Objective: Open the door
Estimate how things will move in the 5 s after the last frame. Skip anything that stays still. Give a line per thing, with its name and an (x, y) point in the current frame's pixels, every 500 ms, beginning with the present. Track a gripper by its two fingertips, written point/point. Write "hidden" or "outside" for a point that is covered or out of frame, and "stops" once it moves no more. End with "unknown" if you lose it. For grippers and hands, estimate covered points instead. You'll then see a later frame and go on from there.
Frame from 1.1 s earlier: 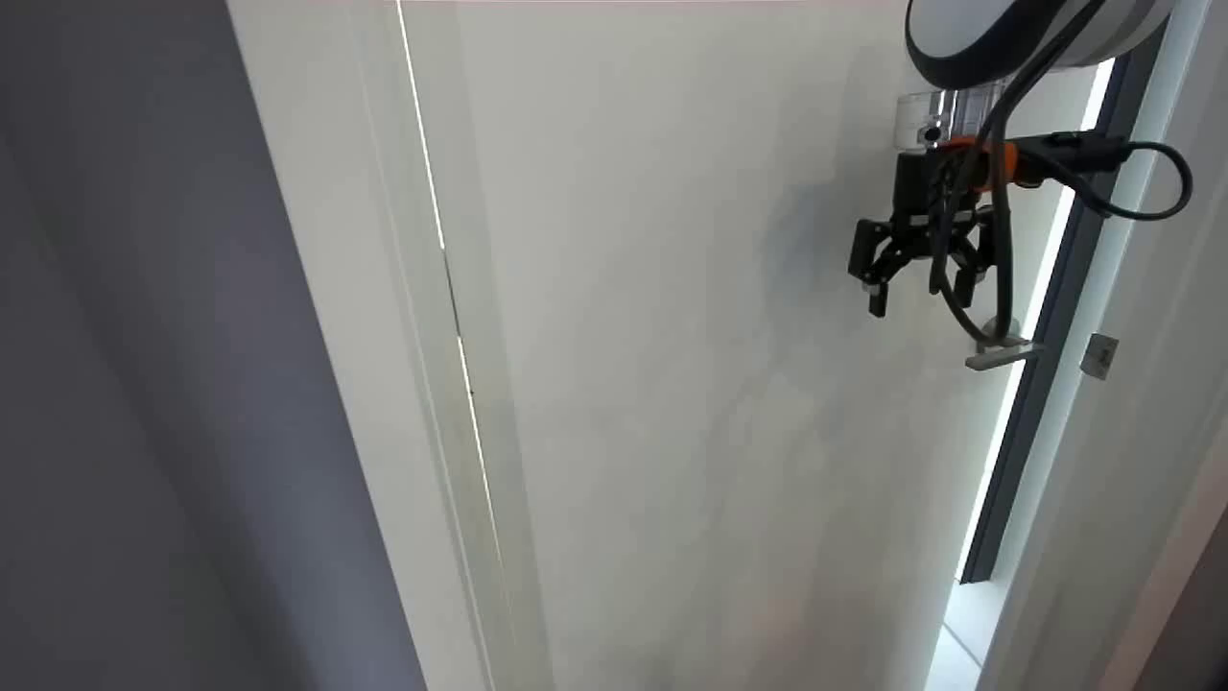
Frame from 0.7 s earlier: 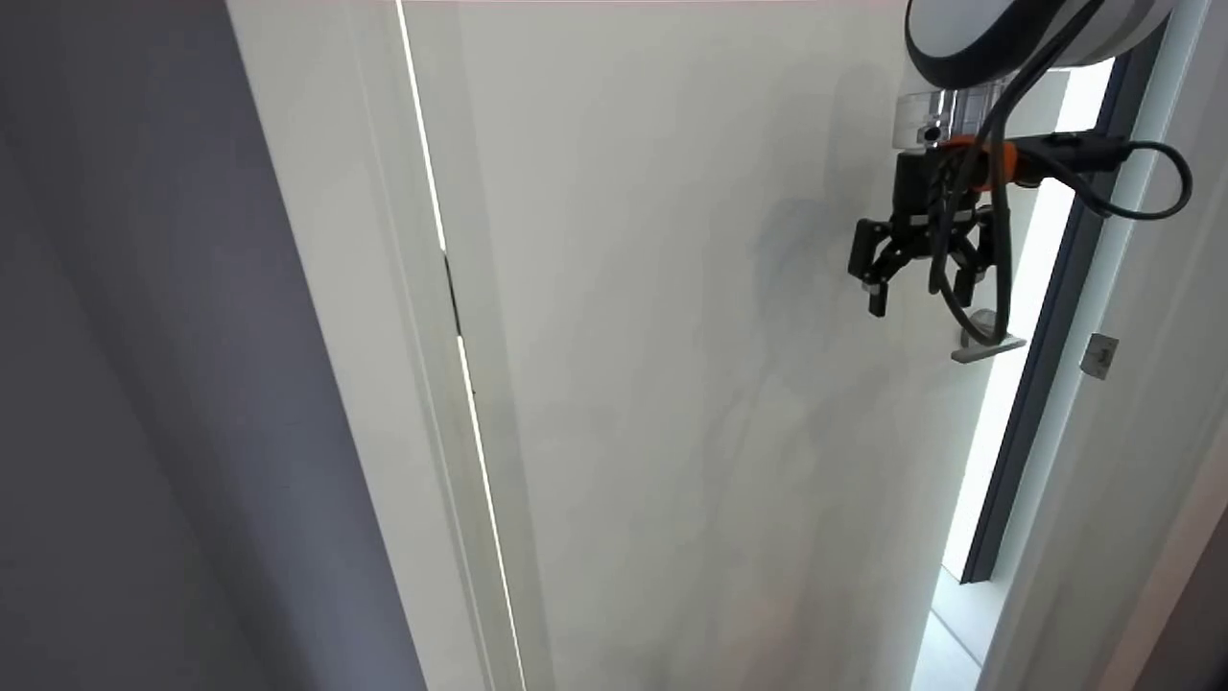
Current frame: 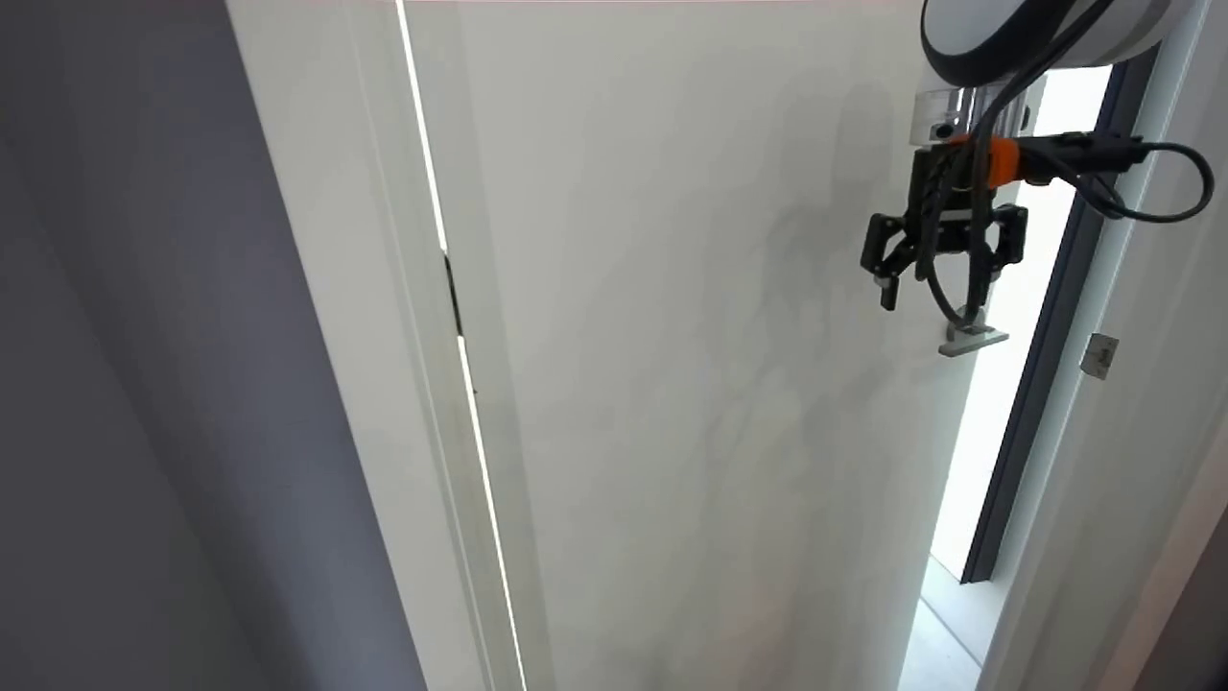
white door with lever handle: (729, 326) (729, 326) (729, 326) (719, 326) (710, 326) (699, 326) (680, 326) (662, 325) (647, 324) (637, 322) (631, 321)
gripper: (973, 302)/(891, 307) (978, 292)/(899, 279) (968, 288)/(898, 262) (954, 280)/(892, 247) (926, 279)/(870, 243) (885, 263)/(832, 228) (852, 250)/(802, 217) (816, 244)/(768, 213) (796, 248)/(748, 218) (831, 256)/(780, 233) (894, 233)/(830, 218)

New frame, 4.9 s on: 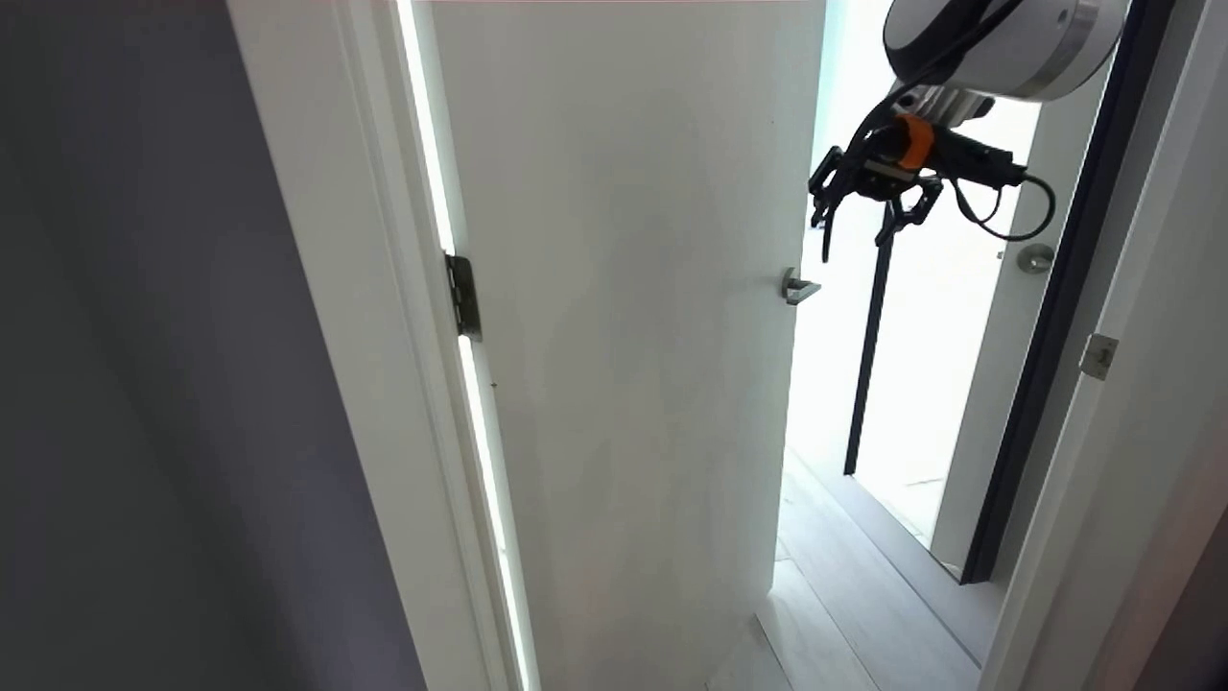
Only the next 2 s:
gripper: (875, 242)/(815, 225) (957, 204)/(882, 198) (1036, 172)/(946, 175) (1087, 152)/(988, 160) (1102, 146)/(999, 154)

